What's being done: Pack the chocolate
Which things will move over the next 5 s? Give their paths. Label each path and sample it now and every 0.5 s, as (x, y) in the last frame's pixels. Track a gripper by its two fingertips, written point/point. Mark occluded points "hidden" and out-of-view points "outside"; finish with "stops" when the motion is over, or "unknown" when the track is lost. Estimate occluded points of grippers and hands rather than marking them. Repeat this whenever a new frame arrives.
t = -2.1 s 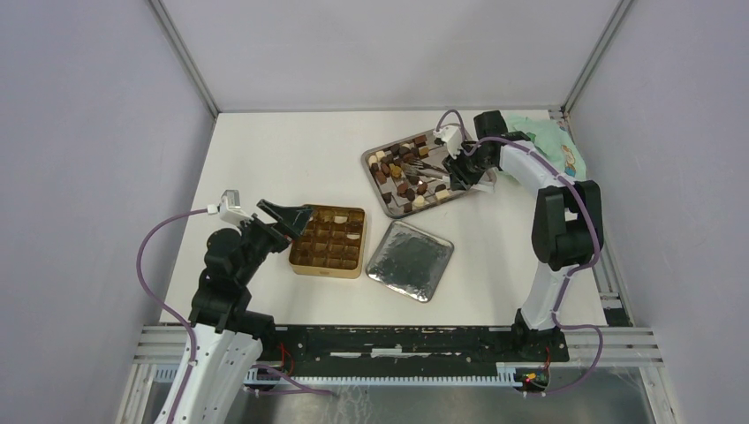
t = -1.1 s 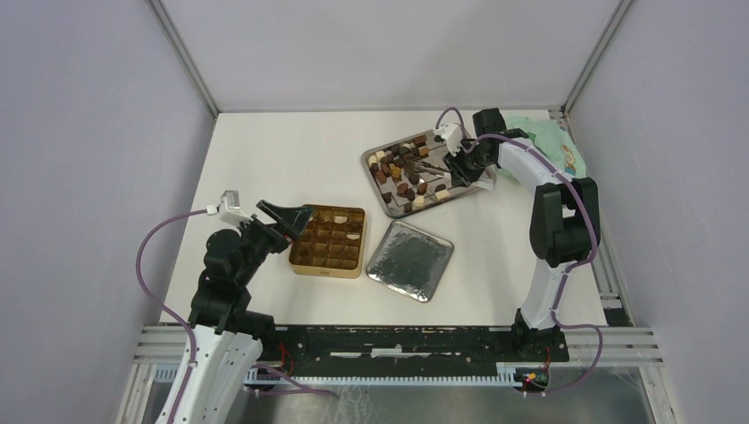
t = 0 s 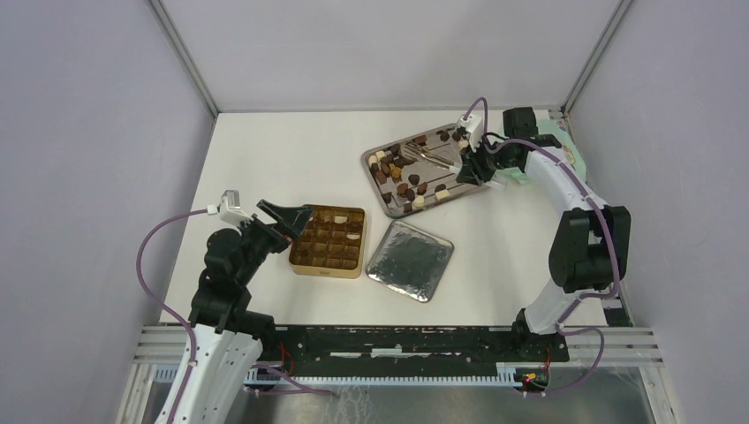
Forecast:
gold compartment box: (328, 240) (328, 240) (328, 240) (328, 240) (323, 232) (317, 224) (323, 229) (332, 238) stops
metal tongs: (455, 167) (416, 195) (417, 197) (417, 197) (416, 195) (416, 193) (408, 203) (397, 218) stops
brown chocolate piece: (406, 149) (362, 185) (363, 186) (363, 185) (362, 184) (361, 182) (353, 197) (343, 217) (343, 221) (344, 225) (344, 228)
robot's left gripper: (296, 220)/(312, 207) (294, 224)/(306, 213) (282, 217)/(300, 210) (287, 224)/(297, 224) (298, 225)/(298, 225) (287, 213)/(287, 213) (293, 217)/(293, 217) (305, 224)/(305, 224) (297, 218)/(311, 217) (280, 197)/(302, 192) (279, 208)/(302, 198)
robot's right gripper: (456, 179)/(460, 173) (424, 205)/(425, 198) (425, 207)/(427, 200) (425, 206)/(427, 199) (425, 206)/(427, 199) (426, 206)/(427, 199) (421, 198)/(422, 190) (406, 229)/(406, 221) stops

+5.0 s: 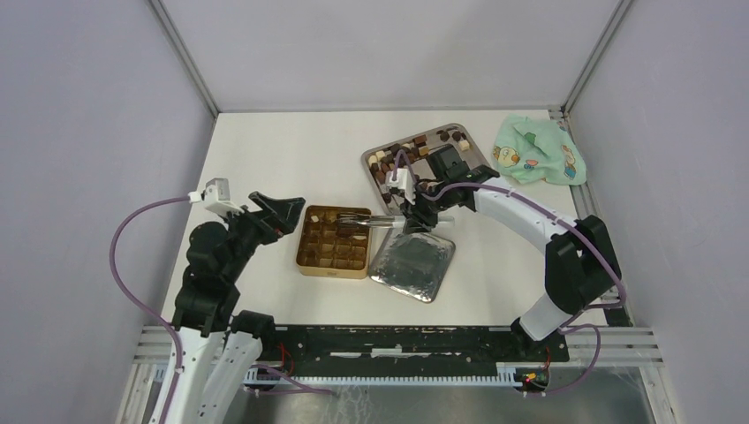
metal tongs: (396, 221) (435, 186) (462, 167) (468, 169) (464, 172) (460, 175) (457, 177) (458, 174) (458, 171) (453, 169) (438, 177)
robot's left gripper: (280, 208)/(302, 198) (281, 205)/(300, 196) (283, 210)/(298, 201) (288, 210)/(303, 200) (287, 213)/(302, 204) (288, 214)/(303, 204) (289, 214)/(304, 204) (289, 214)/(305, 204) (289, 215)/(305, 204) (289, 216)/(304, 204) (290, 223)/(304, 211)
robot's right gripper: (404, 231)/(404, 223) (438, 195)/(440, 189) (464, 180)/(468, 175) (471, 180)/(475, 175) (466, 185)/(470, 179) (466, 193)/(471, 184) (462, 189)/(466, 180) (466, 186)/(470, 178) (465, 185)/(470, 177) (460, 176)/(464, 169) (438, 191)/(441, 183)

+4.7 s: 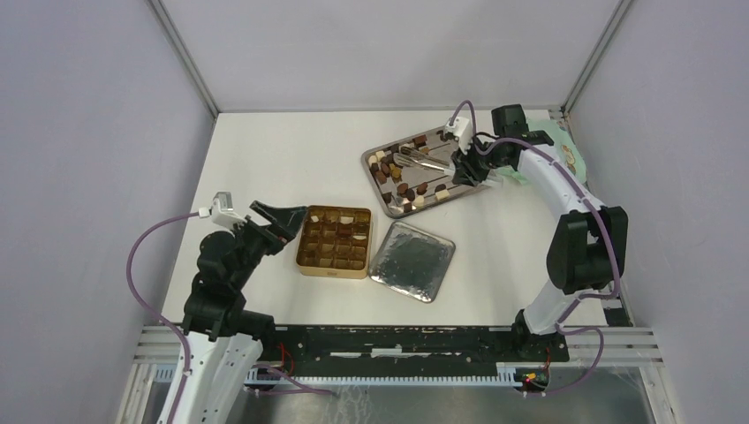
metal tongs: (448, 169) (429, 184) (428, 186) (428, 188) (428, 189) (417, 198) (399, 214) (383, 218) (377, 217) (376, 217) (381, 213)
robot's left gripper: (290, 221)/(306, 207) (293, 215)/(305, 209) (294, 222)/(309, 220) (305, 213)/(308, 213) (306, 209)/(307, 209) (301, 194)/(302, 194) (306, 204)/(307, 204) (304, 207)/(311, 207) (278, 190)/(303, 185) (282, 203)/(305, 194) (290, 208)/(308, 198)
robot's right gripper: (453, 181)/(457, 173) (435, 196)/(438, 188) (436, 200)/(438, 191) (436, 201)/(438, 192) (436, 201)/(438, 193) (430, 205)/(432, 195) (404, 226)/(404, 215) (395, 227)/(395, 217) (389, 230)/(389, 221) stops

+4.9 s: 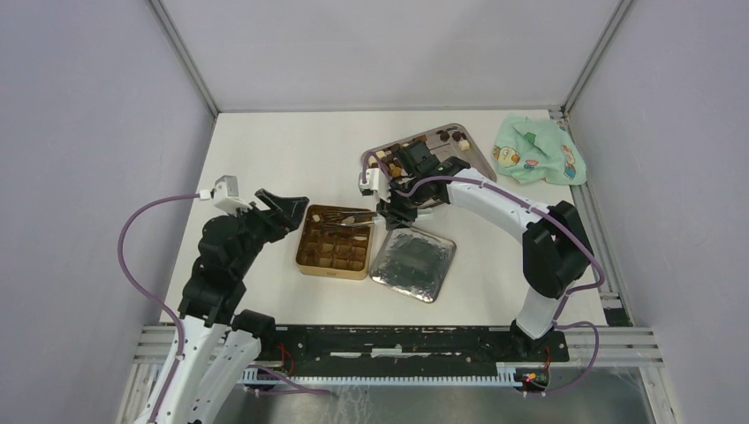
metal tongs: (376, 217) (395, 203) (448, 185) (475, 185) (474, 186) (469, 185) (461, 185) (449, 186) (434, 188) (406, 203) (407, 204)
robot's left gripper: (287, 208)/(306, 197) (301, 210)/(317, 201) (312, 211)/(328, 202) (312, 211)/(328, 202) (312, 211)/(328, 202) (313, 212)/(328, 202) (313, 212)/(328, 202) (311, 219)/(328, 206) (300, 229)/(313, 224) (296, 223)/(310, 220) (305, 210)/(313, 209)
robot's right gripper: (387, 228)/(387, 217) (396, 220)/(397, 211) (464, 190)/(468, 182) (484, 199)/(487, 191) (481, 201)/(484, 191) (475, 198)/(478, 188) (475, 195)/(477, 187) (467, 192)/(470, 185) (434, 201)/(436, 194) (414, 213)/(415, 205) (417, 219)/(418, 211)

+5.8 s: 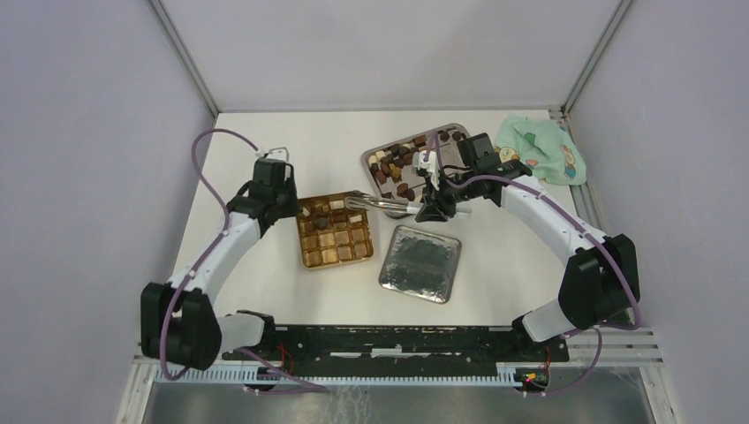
metal tongs: (407, 206) (397, 209) (384, 213) (372, 217) (368, 220) (365, 222) (365, 223) (405, 194) (466, 186) (465, 169) (454, 171)
brown chocolate piece: (338, 216) (340, 217) (343, 223) (346, 229) stops
robot's left gripper: (295, 205)/(295, 205) (292, 208)/(292, 208) (302, 220)/(302, 220) (298, 213)/(306, 211) (270, 205)/(295, 195) (268, 220)/(290, 208) (270, 222)/(290, 209) (276, 211)/(294, 200) (289, 215)/(305, 202) stops
robot's right gripper: (416, 218)/(416, 210) (404, 224)/(404, 216) (393, 231)/(392, 223) (381, 228)/(380, 220) (374, 228)/(374, 220) (372, 231)/(372, 222) (372, 230)/(372, 220) (417, 205)/(419, 195) (468, 198)/(473, 191) (471, 181)/(476, 174) (459, 179)/(464, 172)

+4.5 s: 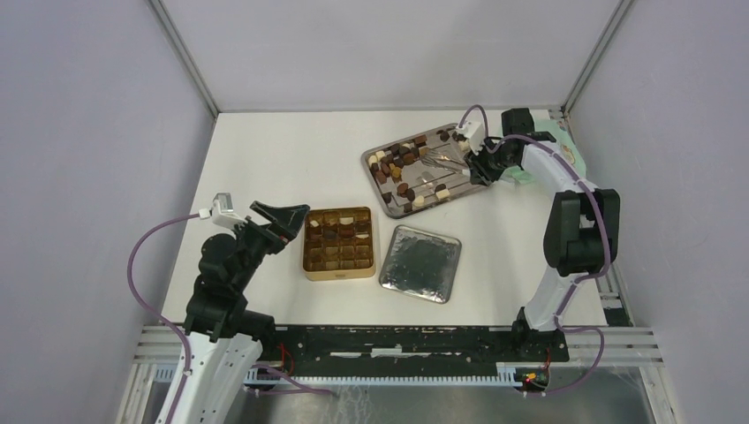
metal tongs: (465, 169) (454, 171) (453, 169) (452, 170) (452, 171) (450, 168) (452, 170) (455, 178) (428, 207) (421, 221) (420, 229)
robot's left gripper: (291, 219)/(307, 205) (291, 220)/(307, 206) (291, 221)/(307, 207) (291, 221)/(307, 207) (291, 221)/(307, 207) (292, 221)/(308, 207) (293, 222)/(309, 207) (291, 217)/(315, 204) (300, 229)/(311, 226) (304, 222)/(312, 220) (308, 218)/(308, 218)
robot's right gripper: (471, 181)/(476, 174) (460, 180)/(464, 172) (456, 178)/(462, 169) (456, 184)/(461, 177) (457, 182)/(461, 176) (452, 177)/(456, 169) (457, 181)/(460, 174) (461, 185)/(465, 178) (436, 213)/(437, 205) (426, 231)/(426, 222) (427, 238)/(426, 229)

